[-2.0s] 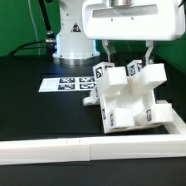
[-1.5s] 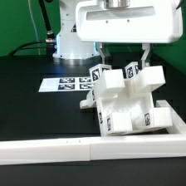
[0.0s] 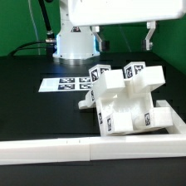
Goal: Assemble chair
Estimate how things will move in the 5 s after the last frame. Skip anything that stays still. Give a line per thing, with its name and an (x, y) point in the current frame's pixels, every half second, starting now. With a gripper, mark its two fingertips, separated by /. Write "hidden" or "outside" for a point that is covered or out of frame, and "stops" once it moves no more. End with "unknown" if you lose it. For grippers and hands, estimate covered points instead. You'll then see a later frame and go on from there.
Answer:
white tagged cube nut: (100, 74) (100, 74) (100, 74) (101, 74) (102, 73) (106, 72) (108, 68) (108, 68) (106, 70) (105, 71) (105, 70)
gripper: (108, 51)/(143, 49) (100, 53)/(137, 51) (105, 62)/(142, 60) (103, 64)/(140, 62) (104, 69)/(142, 68) (102, 72)/(141, 71) (100, 73)/(140, 72) (101, 73)/(142, 72) (96, 73)/(136, 72) (101, 75)/(142, 74) (104, 76)/(144, 75)

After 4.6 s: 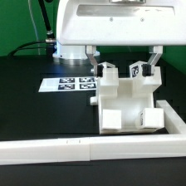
white toy chair: (128, 99) (129, 97) (129, 94) (129, 94) (129, 94) (129, 94) (130, 95) (132, 100) (133, 102) stops
white tagged cube nut: (105, 71) (105, 70) (106, 68) (106, 68) (106, 68) (106, 67) (108, 67) (110, 71) stops
gripper: (103, 76)/(145, 75) (106, 77)/(145, 76) (108, 78)/(147, 78) (109, 57)/(148, 56) (108, 57)/(146, 56) (108, 64)/(144, 63) (105, 69)/(142, 69) (106, 81)/(144, 80) (106, 84)/(145, 84) (101, 85)/(141, 85) (95, 66)/(136, 66)

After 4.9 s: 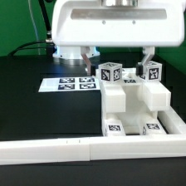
white toy chair: (133, 102) (133, 102) (133, 102) (133, 102) (133, 102) (134, 102) (140, 101) (142, 101) (142, 101) (142, 101) (138, 101)
white tagged cube nut: (110, 73) (110, 73) (110, 73) (110, 73) (110, 73) (112, 73) (118, 72) (119, 72) (119, 72) (119, 72) (116, 72)
gripper: (96, 74)/(137, 75) (93, 48)/(132, 47) (88, 53)/(127, 51) (84, 58)/(123, 55) (85, 65)/(122, 61) (85, 67)/(120, 63) (96, 66)/(130, 62) (95, 66)/(129, 62) (105, 59)/(138, 55) (103, 69)/(135, 65) (105, 73)/(123, 70)

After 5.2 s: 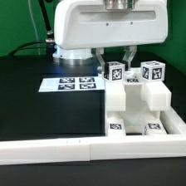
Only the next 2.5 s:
white tagged cube nut: (114, 72) (114, 72) (115, 72) (119, 70) (120, 69) (120, 69)
gripper: (107, 72)/(121, 71) (106, 72)/(122, 71) (107, 71)/(123, 72) (112, 69)/(127, 71) (114, 67)/(128, 69) (106, 67)/(137, 71)

